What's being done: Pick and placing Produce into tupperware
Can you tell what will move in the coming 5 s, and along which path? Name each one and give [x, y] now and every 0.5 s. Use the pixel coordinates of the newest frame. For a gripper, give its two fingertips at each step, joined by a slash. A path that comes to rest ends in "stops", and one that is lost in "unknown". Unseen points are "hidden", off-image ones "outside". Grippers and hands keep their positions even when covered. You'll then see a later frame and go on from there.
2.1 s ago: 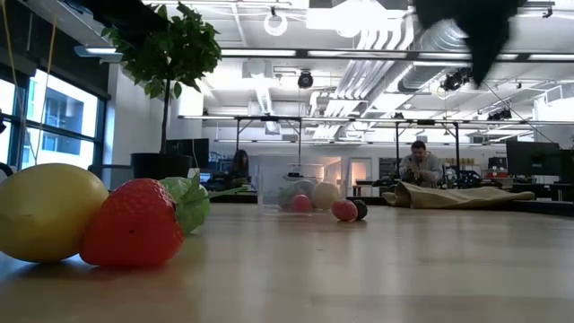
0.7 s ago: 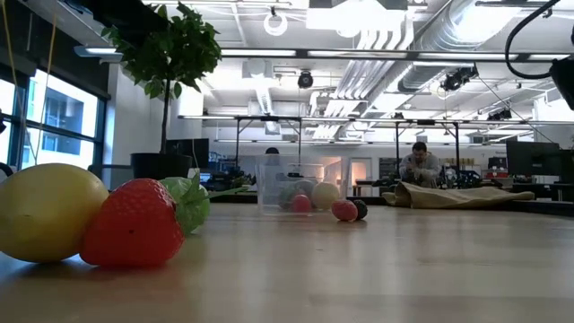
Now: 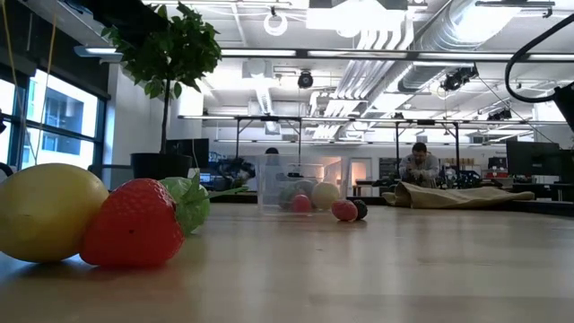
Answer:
dark pink berry: hidden hidden hidden hidden [373, 13] [355, 57] [332, 112] [309, 167] [312, 175] [306, 189] [301, 196]
robot's right gripper: outside outside outside outside [384, 13]/[388, 30] [328, 40]/[332, 51] [300, 101]/[306, 106] [307, 171]/[313, 173] [306, 179]/[313, 182] [301, 178]/[310, 182] [308, 156]/[316, 161]

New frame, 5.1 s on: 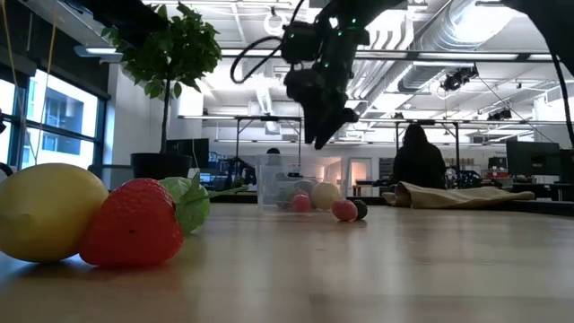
robot's right gripper: [308, 146]/[316, 151] [407, 83]/[413, 88] outside outside outside outside outside outside outside [504, 134]/[513, 142] [358, 55]/[363, 63]

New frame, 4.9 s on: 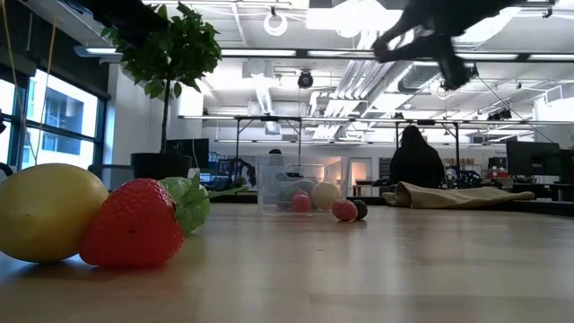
blackberry: [380, 49] [321, 108] [279, 166] [286, 189] [286, 194] stops
robot's right gripper: [372, 51]/[376, 60] [309, 91]/[315, 96] [271, 171]/[275, 173] [279, 197]/[283, 198] [277, 192]/[286, 193] [305, 119]/[315, 123] [401, 53]/[409, 62] [450, 131]/[456, 137] outside outside outside

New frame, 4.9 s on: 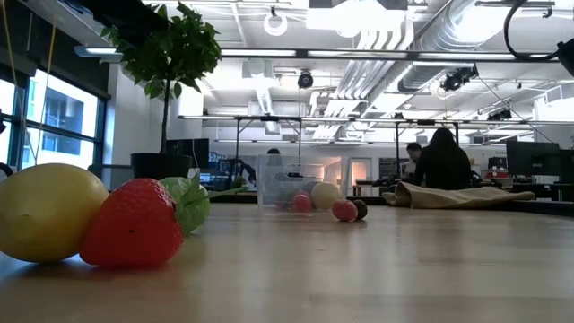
dark pink berry: hidden hidden hidden hidden hidden hidden [333, 36] [288, 130] [285, 179] [286, 188] [284, 193]
robot's right gripper: outside outside outside outside outside outside [314, 21]/[325, 33] [271, 130]/[281, 136] [281, 181]/[289, 183] stops

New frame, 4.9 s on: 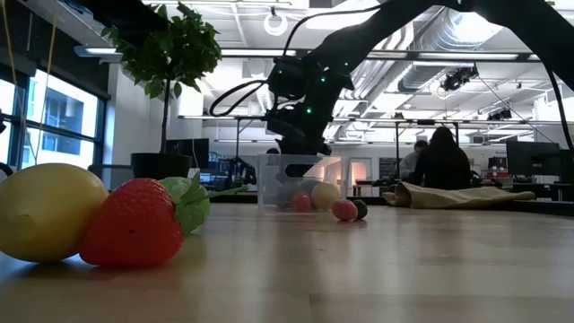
blackberry: [286, 196] [273, 201] stops
dark pink berry: [285, 190] [280, 202] stops
robot's right gripper: [280, 184]/[289, 185] [283, 162]/[291, 164] [372, 97]/[386, 103] [481, 34]/[519, 38] outside outside outside outside outside outside outside

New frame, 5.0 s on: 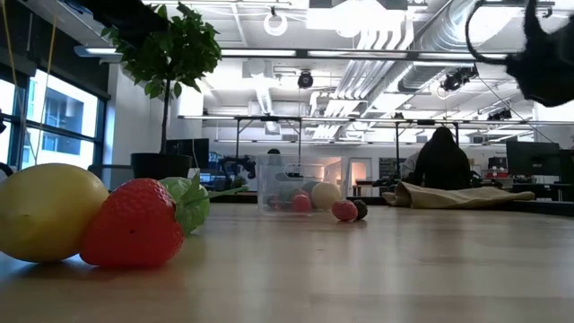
red raspberry: hidden [312, 44] [295, 74] [293, 154] [295, 180] [297, 190] stops
robot's right gripper: outside [390, 86]/[408, 97] [280, 68]/[293, 75] [285, 157]/[296, 160] [289, 182]/[300, 184] [283, 178]/[297, 180] [268, 131]/[282, 137] [217, 53]/[225, 75] [154, 39]/[166, 57] [158, 106]/[171, 114] [167, 123]/[182, 135]

